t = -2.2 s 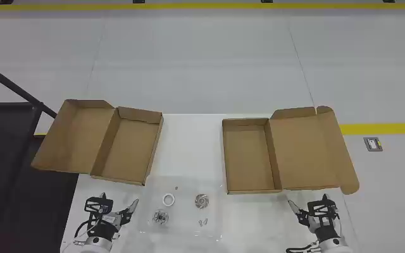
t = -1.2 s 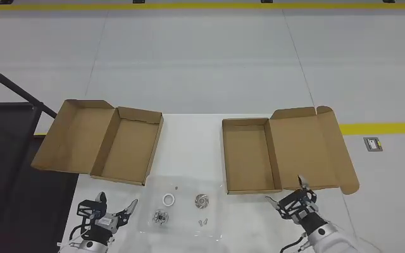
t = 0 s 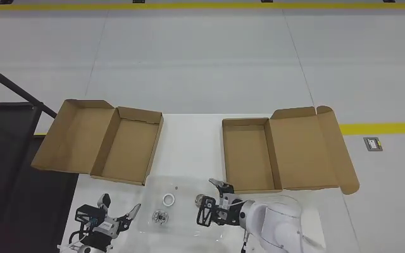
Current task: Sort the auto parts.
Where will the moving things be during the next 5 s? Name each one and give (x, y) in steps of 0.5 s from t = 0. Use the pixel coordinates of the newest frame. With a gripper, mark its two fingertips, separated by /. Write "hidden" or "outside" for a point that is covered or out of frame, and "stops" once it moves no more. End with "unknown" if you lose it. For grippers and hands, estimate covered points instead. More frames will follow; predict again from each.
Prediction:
round metal flange: (202, 201) (202, 201) (202, 201) (202, 201) (202, 201) (196, 198) (194, 196) (204, 176) (226, 145) (244, 139) (247, 143)
robot's right gripper: (204, 217)/(216, 175) (198, 217)/(205, 176) (196, 213)/(197, 186) (200, 207)/(201, 189) (201, 207)/(202, 193) (195, 198)/(196, 193) (193, 202)/(193, 196) (196, 179)/(198, 174) (234, 136)/(238, 133) (245, 138)/(248, 136) (246, 143)/(251, 140)

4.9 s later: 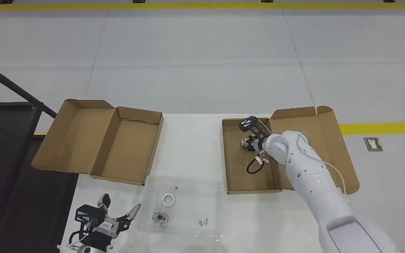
robot's right gripper: (247, 142)/(250, 140) (239, 146)/(259, 134) (227, 152)/(249, 131) (202, 191)/(224, 157) (201, 191)/(224, 157) (191, 212)/(217, 175) (189, 215)/(215, 178) (188, 216)/(205, 194) (192, 224)/(204, 207) (194, 227)/(203, 215) (195, 228)/(202, 218)

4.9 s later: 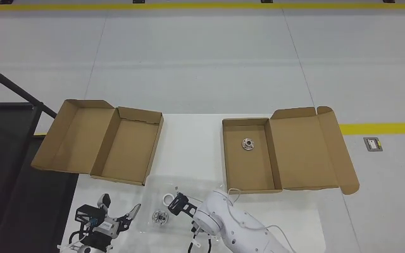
small metal pin: hidden hidden hidden (200, 213) (201, 213) (204, 214) (203, 219) (199, 226) (194, 225) hidden hidden
robot's right gripper: (195, 228)/(202, 218) (197, 226)/(203, 218) (200, 220)/(200, 220) (199, 198)/(200, 197) (244, 169)/(245, 168) (243, 165)/(244, 165) (239, 169)/(248, 165) (233, 169)/(254, 161) (199, 210)/(219, 175) (193, 230)/(200, 195) (193, 225)/(196, 207)

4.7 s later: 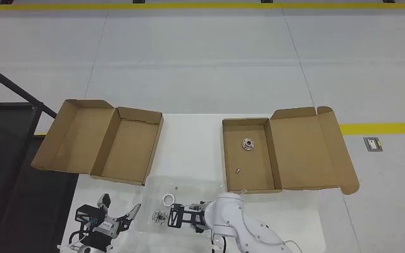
small metal pin: hidden hidden hidden hidden hidden hidden hidden (199, 186) (212, 182) hidden hidden
robot's right gripper: (192, 228)/(197, 205) (195, 228)/(199, 210) (199, 229)/(202, 213) (201, 231)/(204, 218) (206, 229)/(209, 217) (206, 225)/(207, 221) (198, 213)/(198, 213) (198, 192)/(198, 191) (208, 185)/(209, 184) (249, 166)/(249, 166) (252, 165)/(252, 165)

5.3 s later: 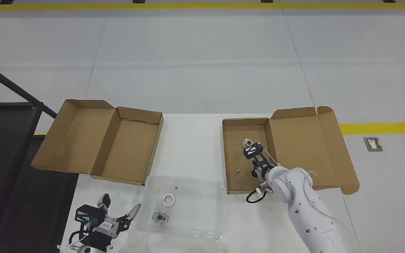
robot's left gripper: (101, 195)/(139, 205) (101, 195)/(139, 205) (105, 193)/(146, 208) (141, 182)/(174, 211) (145, 183)/(174, 213) (158, 173)/(181, 202) (157, 176)/(180, 207) (156, 183)/(173, 208) (161, 186)/(173, 204) (163, 189)/(172, 203) (170, 190)/(178, 206)
robot's right gripper: (255, 165)/(255, 164) (255, 161)/(255, 161) (235, 173)/(263, 154) (225, 208)/(255, 173) stops

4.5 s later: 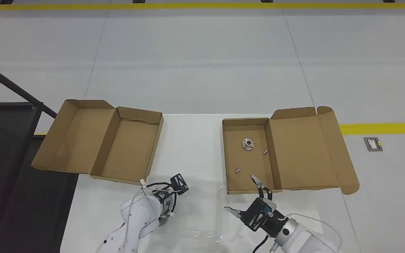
white ring: hidden hidden hidden (174, 198) (184, 189) (196, 184) (223, 172) (227, 161) (200, 149) (168, 149) (139, 143)
robot's left gripper: (163, 189)/(172, 203) (170, 190)/(178, 206) (170, 191)/(175, 201) (177, 186)/(177, 187) (184, 179)/(185, 180) (192, 178)/(192, 179) (230, 163)/(230, 164) (235, 161)/(235, 161) (180, 142)/(180, 142) (151, 144)/(152, 144) (127, 138)/(127, 138)
robot's right gripper: (226, 208)/(255, 172) (225, 208)/(255, 172) (226, 208)/(255, 172) (226, 208)/(255, 172) (227, 203)/(260, 170) (263, 212)/(313, 184) (274, 230)/(325, 199) (264, 232)/(315, 201) stops

